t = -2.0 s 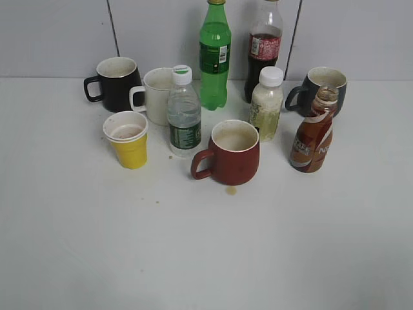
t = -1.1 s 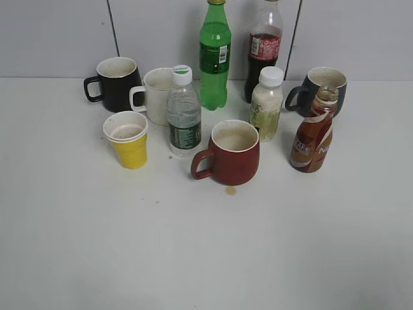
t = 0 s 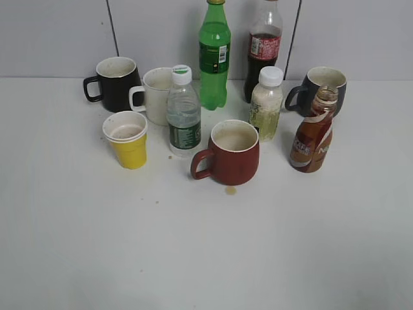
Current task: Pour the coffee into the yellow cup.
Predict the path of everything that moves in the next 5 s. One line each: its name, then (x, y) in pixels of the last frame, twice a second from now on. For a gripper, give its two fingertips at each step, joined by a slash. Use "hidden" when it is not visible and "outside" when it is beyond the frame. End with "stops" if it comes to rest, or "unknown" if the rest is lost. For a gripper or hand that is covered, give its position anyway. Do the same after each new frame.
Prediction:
yellow paper cup: (127, 139) (127, 139) (127, 139) (127, 139) (127, 139) (127, 139) (127, 139) (127, 138) (127, 137) (126, 132) (128, 128)
robot's left gripper: outside outside outside outside/(25, 87) (56, 128)/(81, 133) (79, 136)/(102, 144) (94, 149)/(122, 161) (113, 148)/(138, 160) (122, 144)/(147, 156) (128, 125)/(152, 139) (135, 125)/(148, 132)
robot's right gripper: outside outside outside (371, 56)/outside (336, 118)/(378, 108) (326, 164)/(364, 154) (326, 163)/(364, 155) (326, 163)/(364, 155) (322, 161)/(360, 153) stops

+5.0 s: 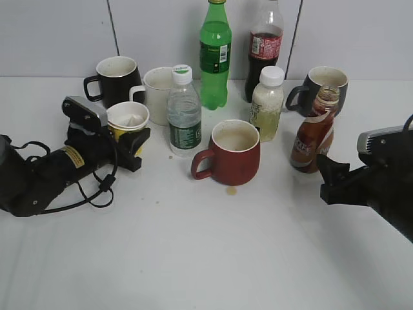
yellow paper cup: (128, 128) (121, 127) (114, 132) (117, 133) (119, 134) (129, 133) (148, 130) (166, 127) (181, 129) (195, 133) (207, 136)
brown coffee bottle: (314, 132) (314, 132) (314, 132) (315, 131) (316, 130) (304, 118) (282, 93) (259, 68) (252, 63) (251, 66) (250, 67)
robot's left gripper: (135, 125)/(148, 132) (129, 127)/(141, 134) (119, 125)/(134, 134) (126, 130)/(142, 141) (129, 130)/(145, 143) (129, 131)/(146, 144) (136, 116)/(152, 131) (171, 124)/(187, 140) (210, 123)/(226, 142) (217, 129)/(233, 148) (221, 133)/(236, 154)
robot's right gripper: (322, 159)/(360, 152) (310, 151)/(346, 144) (297, 145)/(331, 140) (295, 139)/(328, 135) (293, 144)/(322, 141) (296, 139)/(323, 135) (277, 81)/(306, 63) (242, 76)/(261, 47) (239, 87)/(248, 53) (243, 84)/(247, 50) (245, 76)/(248, 41)

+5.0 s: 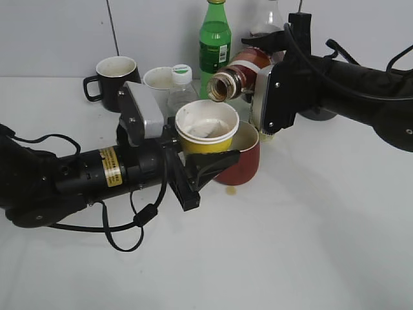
yellow paper cup: (207, 136) (207, 136) (208, 138) (210, 140) (210, 141) (210, 141) (210, 141) (208, 138) (176, 117) (127, 104) (110, 107)
brown coffee bottle: (250, 68) (249, 63) (249, 62) (249, 63) (249, 63) (249, 62) (248, 62) (251, 55) (275, 37) (313, 51) (320, 91)
robot's left gripper: (221, 133)/(236, 154) (222, 133)/(237, 154) (222, 134)/(237, 156) (224, 137)/(239, 159) (225, 137)/(239, 159) (225, 137)/(239, 159) (225, 137)/(239, 159) (224, 136)/(238, 158) (203, 112)/(219, 130) (136, 101)/(153, 114) (112, 103)/(131, 111)
robot's right gripper: (244, 77)/(247, 42) (246, 67)/(250, 33) (246, 65)/(249, 30) (246, 64)/(249, 29) (246, 64)/(249, 29) (246, 64)/(248, 29) (245, 61)/(248, 26) (243, 62)/(250, 26) (248, 50)/(271, 21) (289, 76)/(319, 66) (294, 118)/(323, 111)

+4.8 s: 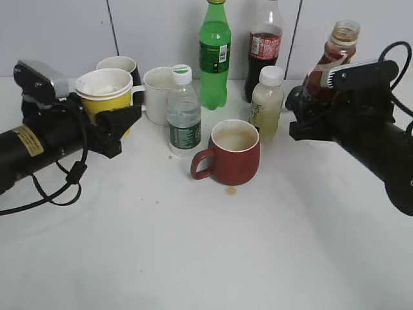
yellow paper cup: (106, 101) (113, 115) (121, 130) (122, 135) stops
brown coffee bottle: (325, 75) (314, 109) (315, 115) (317, 114) (314, 121) (312, 128) (312, 134) stops
robot's left gripper: (120, 99)/(138, 109) (120, 113)/(137, 121) (129, 130)/(146, 137) (126, 137)/(148, 146) (121, 139)/(145, 149) (107, 147)/(132, 157) (92, 155)/(119, 165) (76, 162)/(106, 171) (27, 178)/(64, 185) outside outside
robot's right gripper: (297, 100)/(328, 92) (291, 131)/(319, 124) (292, 134)/(320, 128) (293, 134)/(321, 128) (292, 139)/(320, 134) (290, 148)/(317, 143) (290, 153)/(322, 148) (292, 163)/(326, 160) (303, 178)/(339, 174) (395, 207)/outside outside

